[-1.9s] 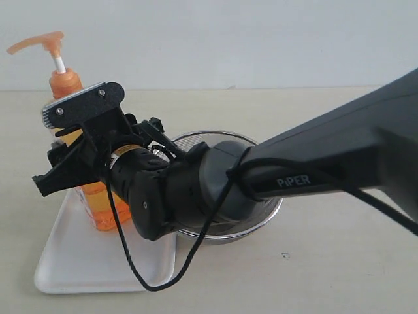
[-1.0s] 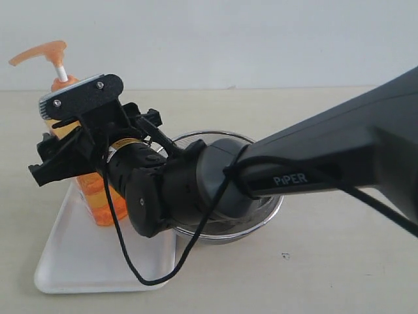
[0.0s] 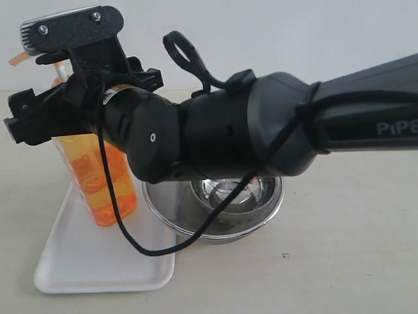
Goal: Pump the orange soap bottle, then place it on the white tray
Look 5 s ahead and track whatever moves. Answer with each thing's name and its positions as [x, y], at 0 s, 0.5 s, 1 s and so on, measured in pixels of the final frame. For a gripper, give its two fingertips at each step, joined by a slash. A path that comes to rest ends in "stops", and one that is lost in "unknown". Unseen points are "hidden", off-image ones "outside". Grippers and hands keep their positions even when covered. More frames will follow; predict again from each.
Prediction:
orange soap pump bottle: [89, 147] [89, 147] [89, 147] [89, 147] [89, 147] [89, 147] [89, 147] [89, 147] [93, 145] [97, 144] [101, 142]
robot's left gripper: outside outside outside outside [0, 129]/[3, 129] [6, 139]/[9, 139] [9, 131]/[12, 131] outside [12, 112]/[16, 112] [23, 100]/[26, 100] [33, 94]/[36, 94]
robot's right gripper: [24, 101]/[98, 75] outside/[73, 74] [151, 139]/[151, 139] [231, 152]/[231, 152] [264, 119]/[264, 119] [250, 101]/[250, 101] [195, 100]/[195, 100] [191, 98]/[191, 98] [176, 105]/[176, 105] [164, 110]/[164, 110] [152, 117]/[153, 116]

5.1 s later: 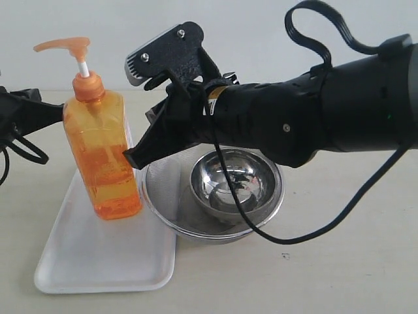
robot's left gripper: [36, 94]/[39, 94] [18, 103]/[21, 103] [34, 109]/[37, 109] [36, 109]/[39, 109] [37, 109]/[40, 109] [23, 108]/[26, 108] outside outside outside outside outside
robot's right gripper: [152, 116]/[153, 116] [167, 105]/[168, 105] [143, 133]/[143, 133] [122, 144]/[122, 144] [126, 143]/[126, 143] [156, 112]/[156, 112] [245, 78]/[245, 78] [293, 106]/[293, 106] [352, 146]/[352, 146] [354, 157]/[354, 157] [354, 157]/[354, 157]

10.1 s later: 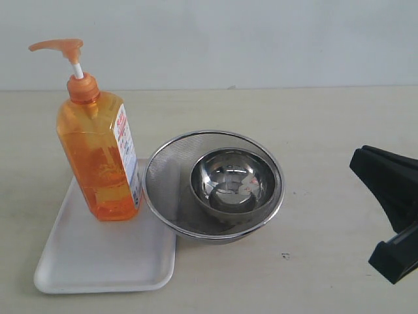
robot's right gripper: [354, 157]/[355, 157] [408, 165]/[408, 165] outside outside outside outside stops

